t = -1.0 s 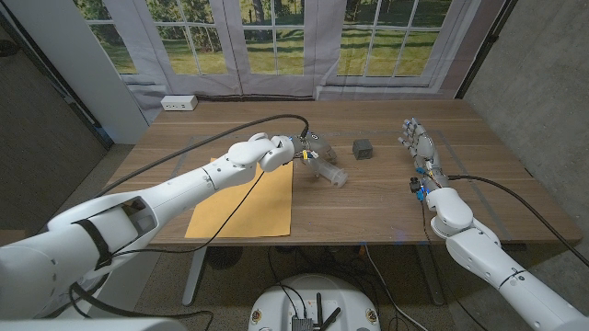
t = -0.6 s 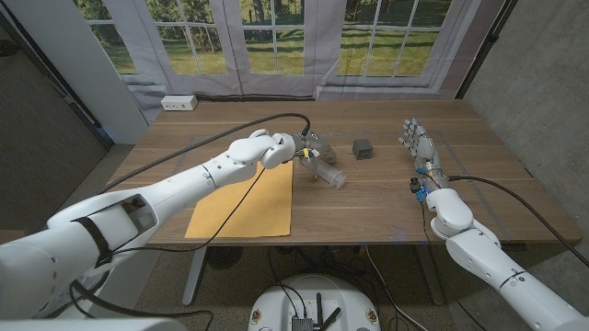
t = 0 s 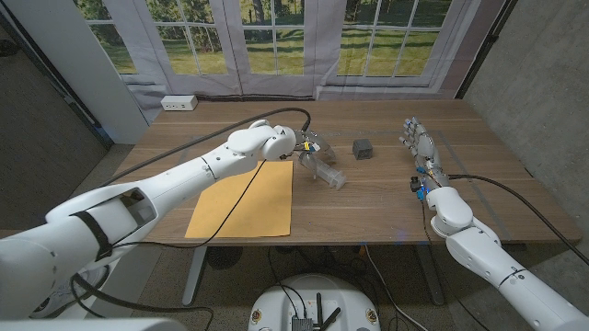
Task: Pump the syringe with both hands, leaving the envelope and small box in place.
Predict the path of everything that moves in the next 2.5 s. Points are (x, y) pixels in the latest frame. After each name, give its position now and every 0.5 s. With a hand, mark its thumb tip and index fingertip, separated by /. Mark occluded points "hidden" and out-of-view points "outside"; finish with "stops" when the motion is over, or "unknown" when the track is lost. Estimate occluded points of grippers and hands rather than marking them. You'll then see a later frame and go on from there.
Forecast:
left robot hand: (315, 178)/(332, 161) (315, 177)/(332, 156) (316, 170)/(330, 150) (318, 159)/(322, 137) (315, 148)/(311, 126) (310, 141)/(305, 121)

